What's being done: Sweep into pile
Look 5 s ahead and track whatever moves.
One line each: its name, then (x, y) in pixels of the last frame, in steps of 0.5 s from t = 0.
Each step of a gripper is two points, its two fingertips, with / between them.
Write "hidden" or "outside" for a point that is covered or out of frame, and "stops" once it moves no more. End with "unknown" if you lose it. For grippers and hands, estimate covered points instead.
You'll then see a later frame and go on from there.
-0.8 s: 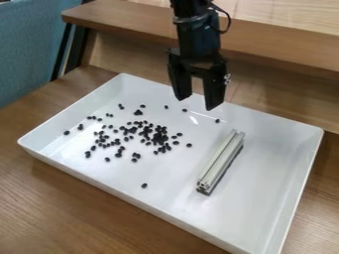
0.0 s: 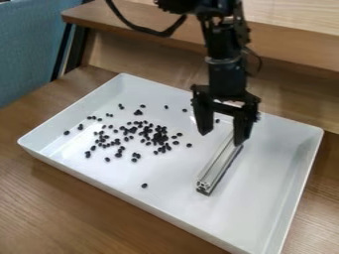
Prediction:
silver aluminum bar: (221, 160) (221, 160) (220, 160) (220, 160) (219, 160) (202, 151) (184, 141) (157, 133) (134, 130) (120, 127) (113, 123)
black beans: (132, 135) (132, 135) (132, 135) (132, 135) (132, 135) (132, 135) (132, 135) (123, 133) (110, 133) (101, 130) (97, 128)
black robot gripper: (206, 133)/(239, 144) (200, 145)/(234, 159) (204, 151)/(232, 163) (208, 157)/(230, 167) (211, 163)/(228, 171) (194, 154)/(209, 161) (176, 145)/(190, 152) (148, 137)/(163, 143) (126, 134)/(141, 140) (113, 129)/(127, 135) (107, 125)/(121, 131)

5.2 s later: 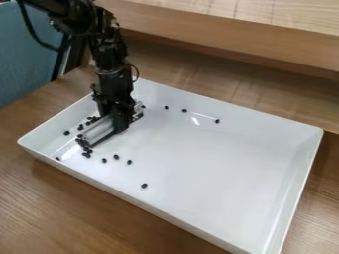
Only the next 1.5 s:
black robot gripper: (106, 125)/(121, 131) (103, 124)/(127, 135) (101, 120)/(127, 131) (106, 101)/(132, 110)

